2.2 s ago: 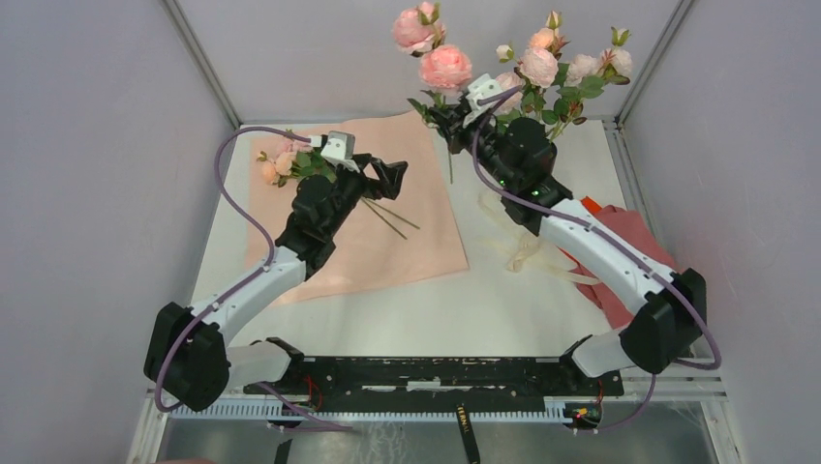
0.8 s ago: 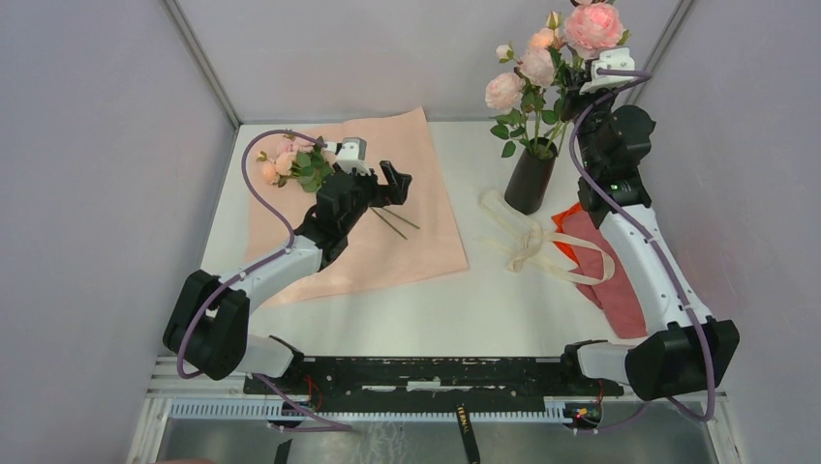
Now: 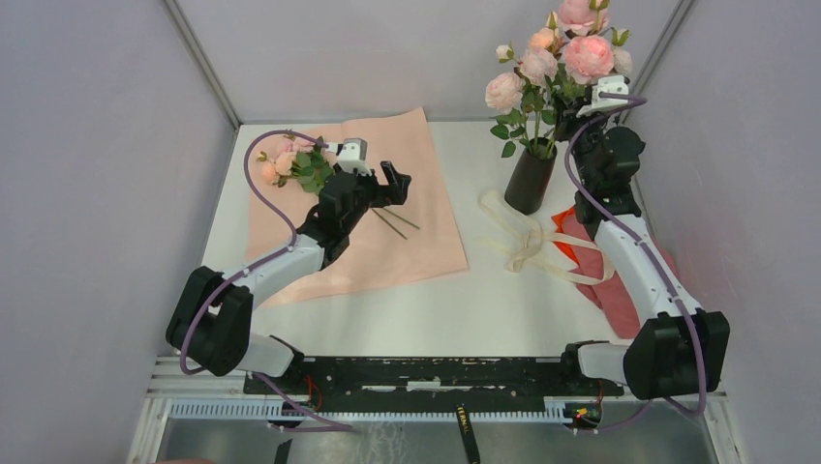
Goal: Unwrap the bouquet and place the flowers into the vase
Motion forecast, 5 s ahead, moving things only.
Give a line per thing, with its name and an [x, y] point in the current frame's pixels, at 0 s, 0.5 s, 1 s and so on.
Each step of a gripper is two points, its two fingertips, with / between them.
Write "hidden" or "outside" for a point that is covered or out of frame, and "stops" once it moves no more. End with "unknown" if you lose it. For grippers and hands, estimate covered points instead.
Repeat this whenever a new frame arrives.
pink rose stem: [577, 69] [570, 83] [577, 86] [579, 90] [573, 95] [578, 100] [596, 110] [598, 105] stops
robot's left gripper: [377, 176]/[408, 176] [377, 180]/[408, 180] [377, 181]/[408, 181] [377, 182]/[408, 183] [381, 186]/[411, 187] [386, 189]/[416, 189] [386, 186]/[416, 183] [385, 182]/[415, 177] [357, 188]/[382, 168] [372, 203]/[387, 179] [372, 207]/[385, 183]
robot's right gripper: [560, 93]/[560, 93] [548, 115]/[548, 115] [547, 113]/[562, 110] [533, 128]/[546, 126] [526, 133]/[552, 128] [528, 144]/[555, 139] [530, 148]/[561, 144] [531, 155]/[562, 150] [521, 156]/[552, 147] stops

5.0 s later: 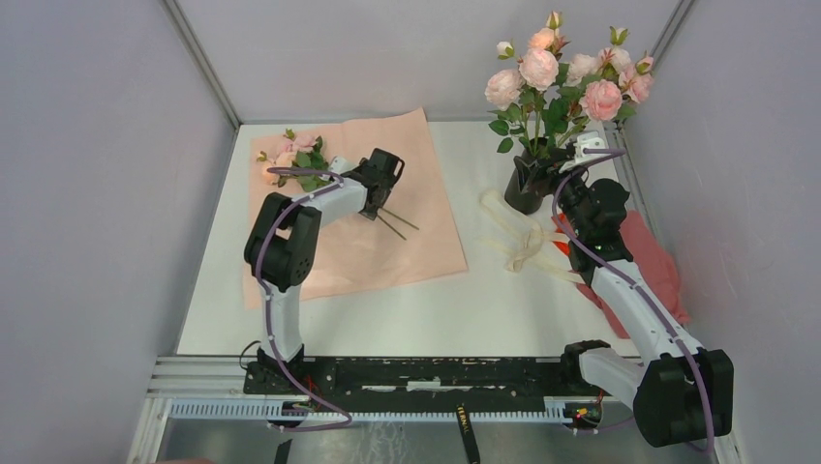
peach rose stem: [321, 183] [324, 179] [329, 169] [345, 129] [360, 115] [385, 105] [401, 102] [392, 102] [406, 90] [481, 56] [535, 34]
robot's left gripper: [371, 207]/[385, 183] [377, 196]/[381, 189] [381, 195]/[381, 195] [392, 169]/[392, 169] [390, 199]/[390, 199] [405, 189]/[405, 189] [415, 192]/[415, 192] [414, 190]/[414, 190] [384, 181]/[401, 181] [368, 187]/[405, 179] [351, 190]/[382, 174]
robot's right gripper: [517, 156]/[547, 147] [514, 159]/[544, 150] [512, 162]/[541, 153] [514, 159]/[545, 149] [458, 151]/[486, 133] [418, 161]/[441, 144] [398, 159]/[420, 140] [404, 153]/[404, 153] [415, 145]/[415, 145] [491, 91]/[491, 91] [539, 72]/[539, 72]

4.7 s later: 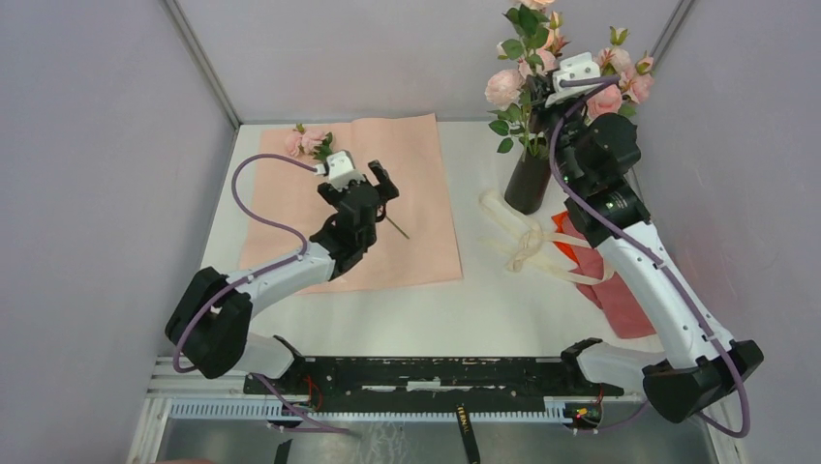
peach rose stem: [531, 36] [537, 33] [543, 31] [541, 50] [541, 71] [545, 81] [547, 90] [547, 98] [545, 99] stops
robot's left gripper: [352, 185]/[385, 171] [353, 193]/[384, 178] [362, 196]/[392, 183] [363, 197]/[393, 184] [369, 201]/[398, 189] [372, 200]/[400, 189] [373, 200]/[401, 188] [373, 202]/[401, 190] [370, 198]/[399, 183] [361, 197]/[375, 179] [337, 204]/[351, 179]
robot's right gripper: [532, 74]/[532, 74] [538, 70]/[538, 70] [549, 54]/[549, 54] [542, 92]/[542, 92] [546, 114]/[546, 114] [545, 135]/[545, 135] [544, 144]/[544, 144] [531, 148]/[553, 143] [533, 146]/[564, 140] [534, 156]/[566, 149] [536, 155]/[569, 148]

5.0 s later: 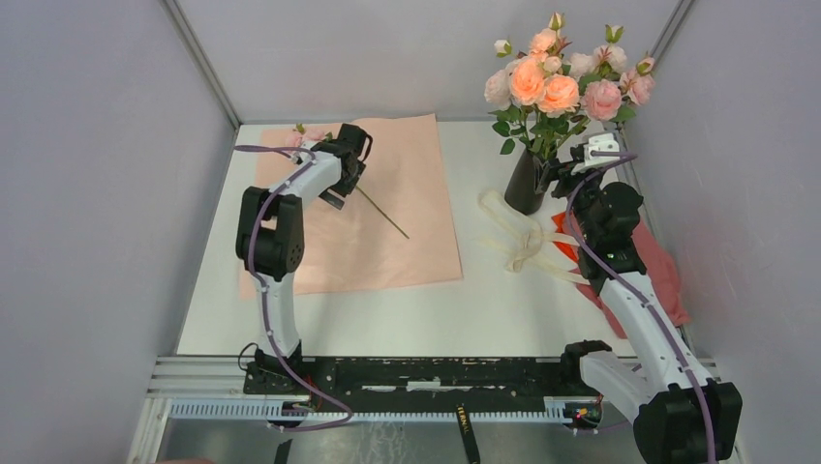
pink rose stem: [332, 169] [332, 169] [332, 169] [332, 171] [331, 174] [349, 176] [375, 176] stops
robot's left gripper: [338, 203]/[352, 178] [348, 202]/[358, 185] [350, 198]/[358, 186] [356, 190]/[356, 189] [356, 192]/[356, 192] [367, 177]/[367, 177] [373, 177]/[373, 177] [338, 201]/[362, 179] [309, 217]/[332, 192] [308, 226]/[331, 202] [310, 225]/[333, 201]
robot's right gripper: [536, 155]/[569, 148] [537, 158]/[571, 150] [540, 158]/[574, 150] [544, 158]/[579, 151] [541, 161]/[577, 154] [540, 163]/[576, 152] [498, 172]/[525, 154] [423, 182]/[442, 160] [396, 181]/[413, 163] [383, 210]/[397, 193] [384, 209]/[397, 193]

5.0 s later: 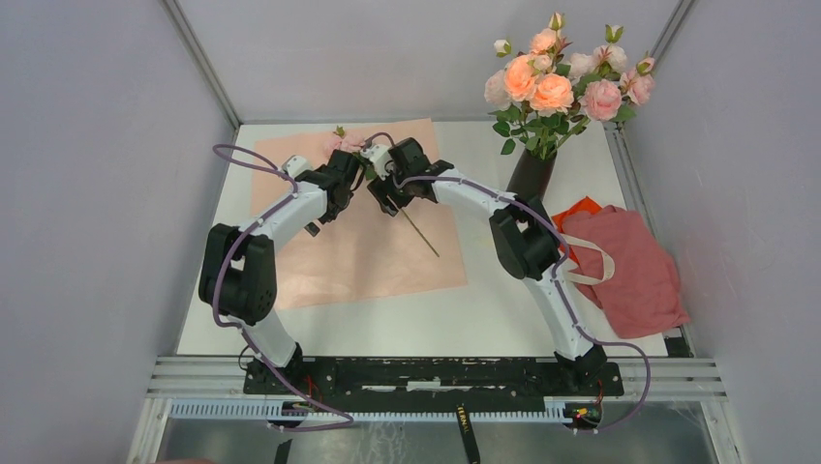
pink rose stem: [375, 176] [365, 183] [373, 173] [362, 139] [361, 145] [365, 145] [368, 143] [372, 141] [381, 136] [391, 129] [395, 129]
robot's left gripper: [311, 225]/[333, 201] [312, 225]/[335, 201] [319, 229]/[342, 206] [356, 197]/[374, 178] [389, 170]/[400, 161] [396, 174]/[408, 165] [393, 179]/[409, 167] [415, 166]/[415, 166] [417, 165]/[417, 165] [417, 175]/[417, 175] [423, 176]/[423, 176]
robot's right gripper: [384, 209]/[397, 194] [394, 203]/[394, 203] [406, 204]/[406, 204] [399, 174]/[399, 174] [399, 178]/[399, 178] [402, 179]/[402, 179] [406, 175]/[406, 175] [410, 180]/[410, 180] [409, 181]/[414, 175] [405, 164]/[412, 156] [402, 158]/[403, 157]

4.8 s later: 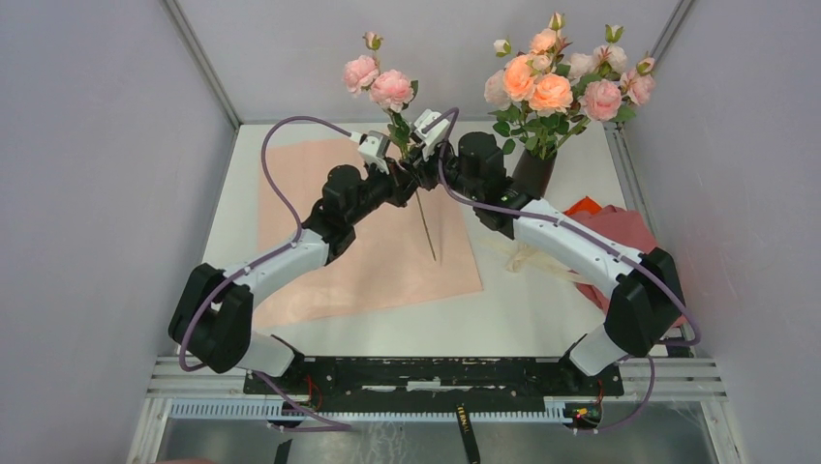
peach rose stem: [538, 97] [538, 97] [538, 97] [538, 97] [538, 97] [538, 97] [538, 97] [529, 102] [530, 103] [517, 110] [513, 113]
pink rose stem: [399, 128] [389, 132] [408, 114] [509, 80] [598, 54] [615, 48] [611, 44] [584, 61] [570, 81] [559, 83] [556, 83]
robot's left gripper: [424, 176]/[424, 176] [421, 176]/[421, 176] [409, 166]/[424, 172] [408, 168]/[422, 172] [414, 176]/[426, 180] [417, 181]/[427, 184] [422, 178]/[432, 180] [409, 177]/[438, 183] stops
robot's right gripper: [400, 161]/[406, 155] [402, 157]/[402, 157] [416, 146]/[416, 146] [506, 105]/[506, 105] [587, 81]/[587, 81] [605, 65]/[605, 65] [595, 57]/[595, 57] [569, 95]/[569, 95] [552, 127]/[552, 127] [537, 133]/[565, 129] [542, 144]/[575, 138]

